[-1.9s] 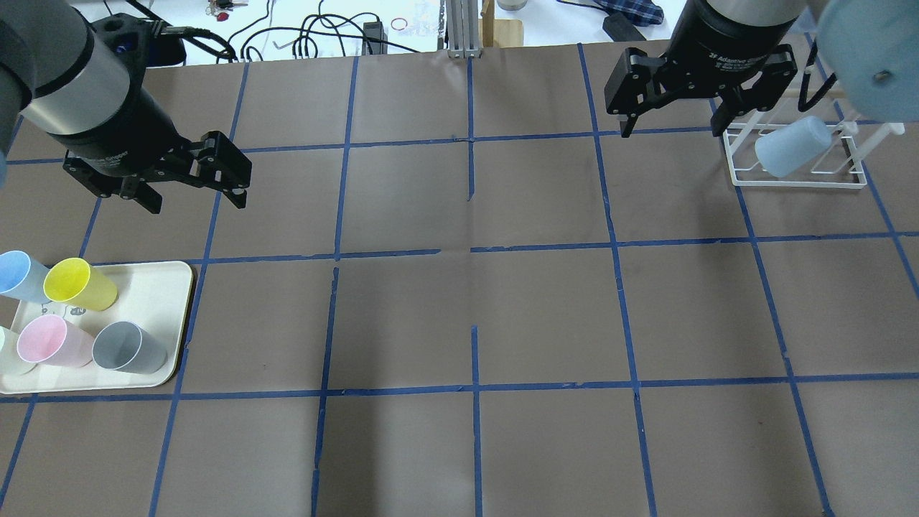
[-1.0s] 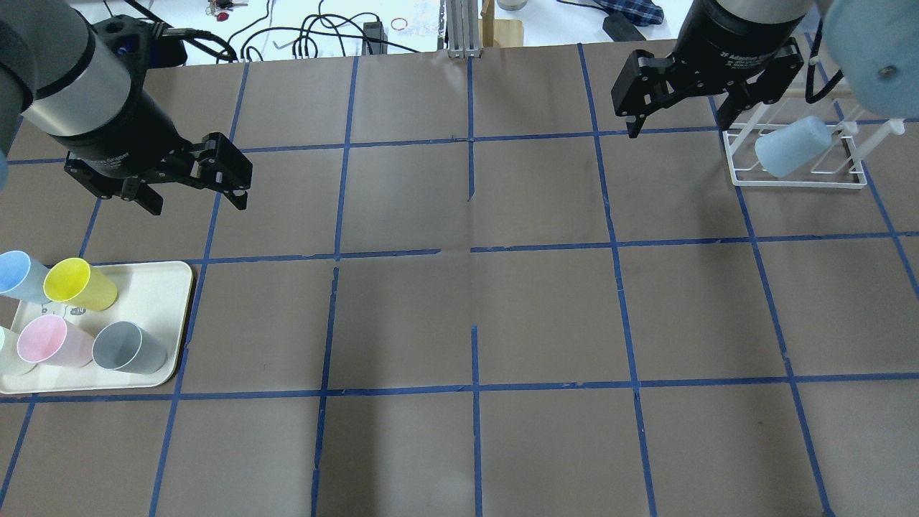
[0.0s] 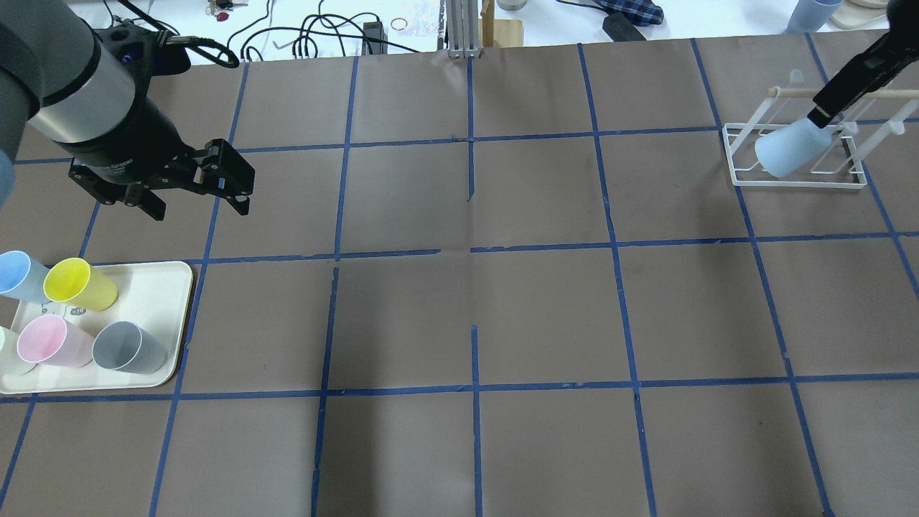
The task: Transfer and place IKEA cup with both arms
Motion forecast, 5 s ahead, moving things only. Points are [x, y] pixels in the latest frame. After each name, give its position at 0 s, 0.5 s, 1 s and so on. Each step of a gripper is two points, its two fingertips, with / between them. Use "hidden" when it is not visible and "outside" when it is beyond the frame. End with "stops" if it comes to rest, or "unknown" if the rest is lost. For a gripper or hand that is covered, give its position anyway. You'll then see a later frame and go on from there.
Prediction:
robot's left gripper: [167, 213]/[243, 208] [166, 213]/[243, 208] [166, 213]/[242, 208] [166, 212]/[242, 207] [166, 214]/[242, 209] [173, 213]/[247, 207] [201, 210]/[270, 202] [232, 217]/[295, 210] [265, 221]/[323, 209] [279, 225]/[330, 206] [305, 233]/[348, 208]
robot's right gripper: [818, 119]/[875, 81] [817, 126]/[859, 89] [790, 140]/[824, 105] [783, 142]/[814, 106] [782, 148]/[812, 113] [785, 154]/[814, 121] [785, 155]/[813, 122] [787, 157]/[815, 124] [791, 161]/[813, 123] stops

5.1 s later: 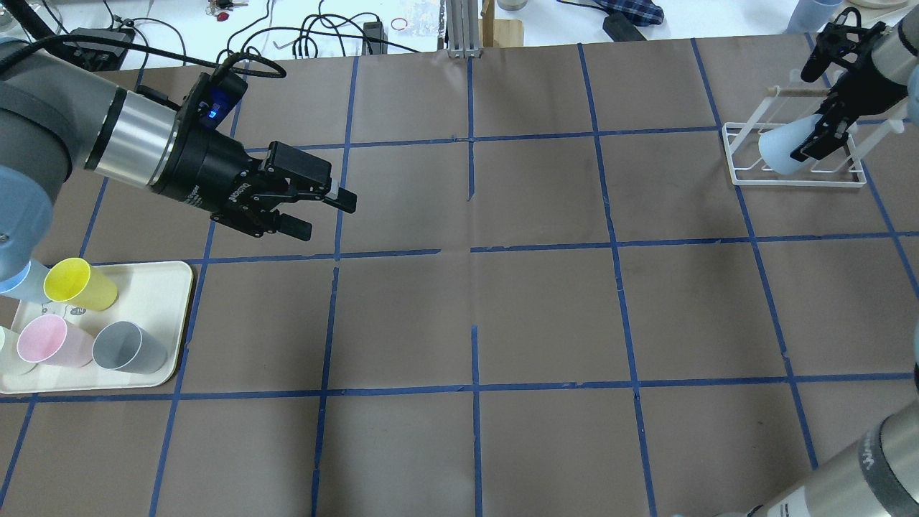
light blue cup: [795, 144] [807, 136] [807, 130] [771, 139] [725, 150] [679, 162] [625, 171] [572, 179] [526, 186] [509, 188] [491, 190]
robot's left gripper: [312, 232]/[353, 206] [326, 234]/[360, 201] [343, 221]/[370, 182] [384, 214]/[395, 162] [404, 202]/[399, 141] [410, 202]/[400, 139] [423, 194]/[410, 129] [433, 191]/[419, 127] [452, 199]/[441, 135] [463, 200]/[451, 135] [465, 195]/[450, 129]
robot's right gripper: [798, 156]/[811, 127] [812, 149]/[826, 118] [816, 142]/[831, 110] [779, 151]/[796, 127] [719, 160]/[734, 161] [678, 147]/[685, 175] [653, 161]/[657, 202] [587, 163]/[593, 205] [515, 165]/[526, 207] [484, 170]/[497, 213] [475, 170]/[488, 214]

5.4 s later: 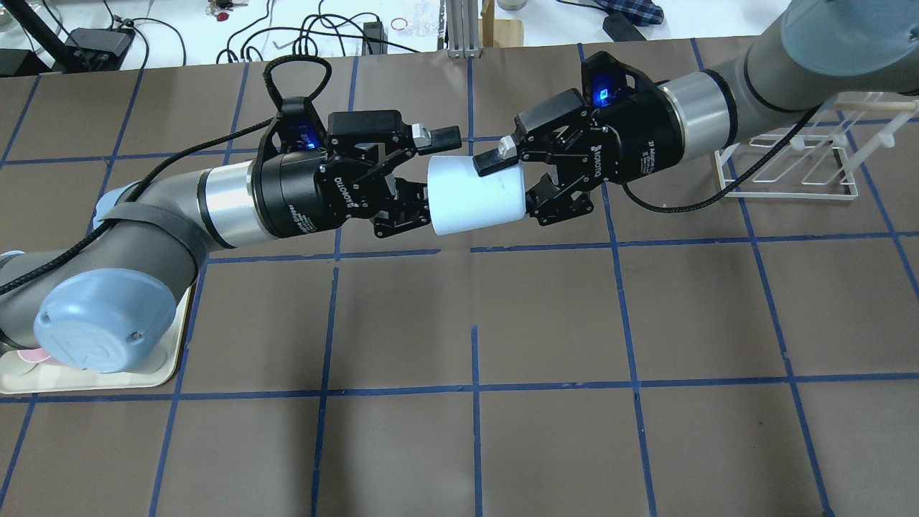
light blue cup: [477, 192] [476, 191] [475, 188] [448, 184] [393, 183] [311, 202] [214, 234] [126, 263] [119, 260] [120, 264] [116, 281]
robot's left gripper: [468, 191]/[455, 132] [474, 171]/[470, 153] [473, 166]/[471, 157] [462, 157]/[461, 155] [400, 158]/[400, 155] [322, 182]/[323, 180] [227, 221]/[229, 220] [148, 259]/[150, 259] [139, 258]/[141, 259] [138, 263]/[140, 264] [134, 280]/[136, 280]
robot's right gripper: [474, 170]/[488, 214] [475, 166]/[491, 223] [480, 153]/[498, 221] [509, 136]/[524, 203] [540, 175]/[562, 223] [565, 210]/[610, 229] [592, 214]/[654, 206] [614, 166]/[686, 164] [622, 139]/[699, 140] [625, 132]/[703, 133] [626, 132]/[704, 132]

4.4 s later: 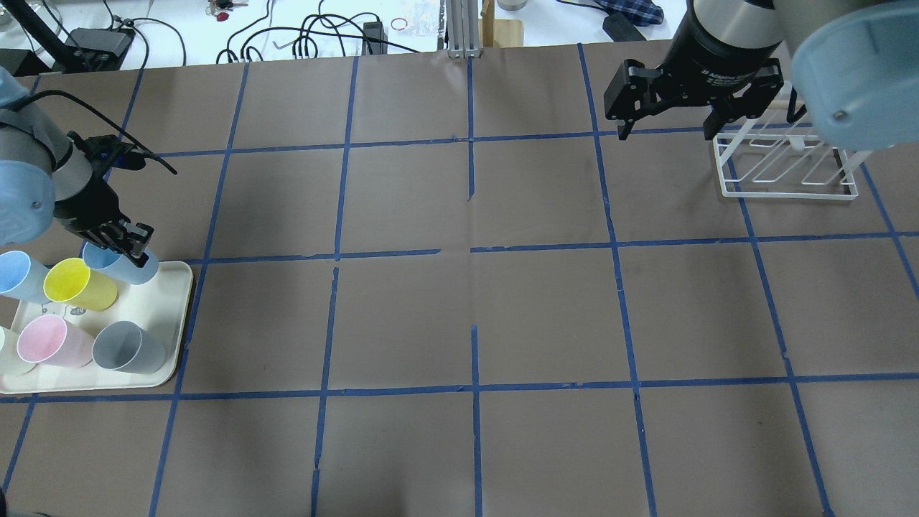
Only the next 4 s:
light blue cup: [121, 261] [115, 280] [125, 285] [135, 285] [141, 283] stops
robot's left gripper: [139, 262]/[141, 262] [133, 279]/[135, 279] [141, 284]/[143, 284] [150, 283]/[154, 284] [124, 275]/[163, 279] [90, 234]/[141, 241] [120, 188]/[182, 200] [165, 213]/[237, 220] [176, 236]/[249, 242]

